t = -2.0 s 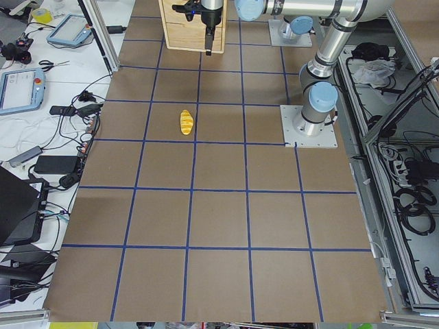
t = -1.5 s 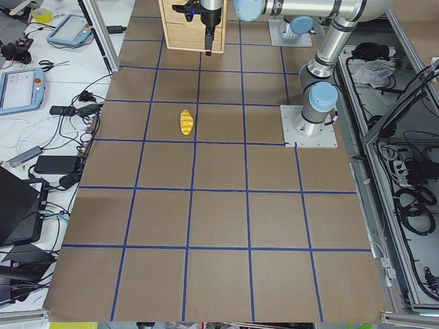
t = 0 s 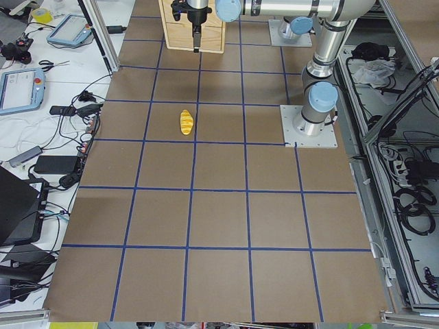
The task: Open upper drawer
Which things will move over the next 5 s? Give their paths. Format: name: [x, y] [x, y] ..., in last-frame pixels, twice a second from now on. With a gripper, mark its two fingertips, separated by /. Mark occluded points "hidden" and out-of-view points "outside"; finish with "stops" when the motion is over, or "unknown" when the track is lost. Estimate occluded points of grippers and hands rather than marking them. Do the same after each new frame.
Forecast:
robot's left gripper: [199, 54]/[197, 40] [192, 42]/[190, 28] [189, 31]/[188, 18] [189, 28]/[187, 14] [190, 26]/[188, 13] [192, 25]/[190, 11] [193, 24]/[191, 10] [194, 24]/[192, 10] [194, 26]/[192, 12] [194, 28]/[192, 14] [192, 30]/[190, 16]

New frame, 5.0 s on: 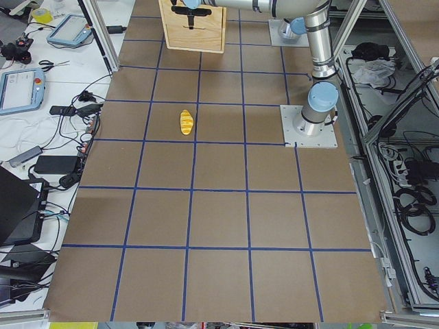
wooden drawer with black handle: [191, 13] [191, 14] [191, 15] [191, 17] [190, 18] [189, 20] stops
robot's left gripper: [192, 30]/[190, 16] [191, 30]/[189, 17] [190, 31]/[188, 19] [189, 34]/[187, 22] [188, 37]/[185, 25] [187, 40]/[184, 28] [187, 42]/[183, 29] [186, 45]/[181, 32] [187, 41]/[182, 29] [192, 35]/[187, 23] [190, 49]/[188, 36]

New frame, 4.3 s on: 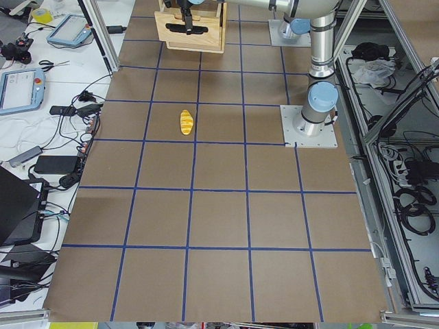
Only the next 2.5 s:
robot's left gripper: [190, 36]/[185, 24] [190, 41]/[187, 29] [194, 58]/[193, 44] [202, 62]/[201, 48] stops

